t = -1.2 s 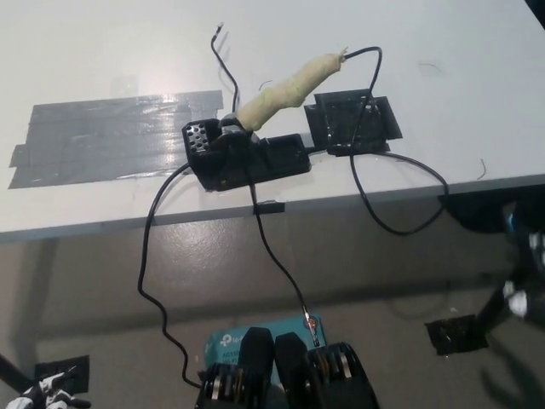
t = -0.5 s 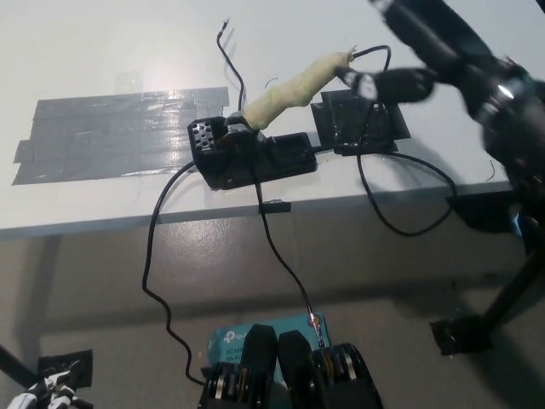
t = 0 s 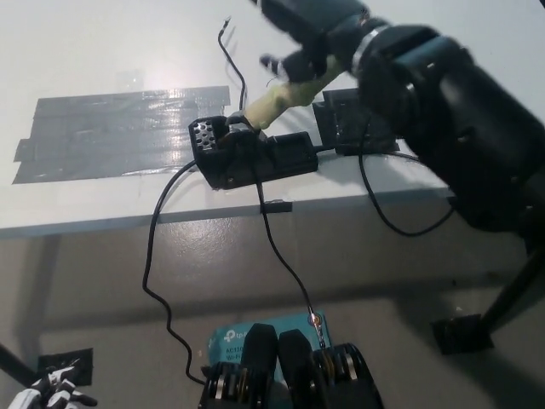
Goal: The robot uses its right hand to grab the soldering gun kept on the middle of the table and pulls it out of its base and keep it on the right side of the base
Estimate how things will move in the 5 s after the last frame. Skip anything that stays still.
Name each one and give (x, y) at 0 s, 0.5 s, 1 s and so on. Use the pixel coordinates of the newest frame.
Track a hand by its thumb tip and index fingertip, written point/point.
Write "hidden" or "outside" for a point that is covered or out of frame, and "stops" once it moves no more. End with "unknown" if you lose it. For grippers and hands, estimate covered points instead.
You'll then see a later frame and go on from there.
soldering iron with yellow taped handle: (292, 91) (291, 92) (296, 94) (295, 96) (297, 101) (346, 66) (411, 7) (411, 38) (403, 133) (403, 145) (406, 147)
left hand: (78, 364)/(96, 402) (77, 363)/(107, 370) (80, 363)/(118, 366) (81, 363)/(132, 367) (81, 362)/(132, 366) (80, 365)/(130, 370) (74, 372)/(127, 378) (75, 372)/(128, 379) (72, 370)/(134, 378) (74, 370)/(134, 378) (73, 372)/(130, 381)
right hand: (262, 60)/(243, 0) (281, 121)/(244, 66) (300, 124)/(269, 87) (307, 123)/(266, 83) (314, 122)/(280, 100) (363, 85)/(334, 65) (427, 28)/(406, 8) (422, 63)/(407, 39) (408, 162)/(398, 129) (407, 172)/(394, 126) (413, 166)/(402, 100)

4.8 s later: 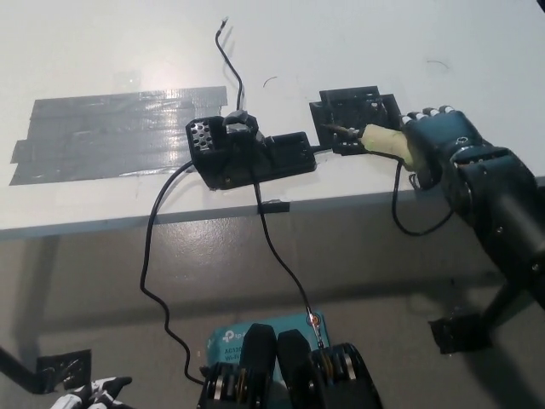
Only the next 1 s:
right hand: (413, 179)/(400, 124) (412, 146)/(404, 65) (474, 247)/(482, 176)

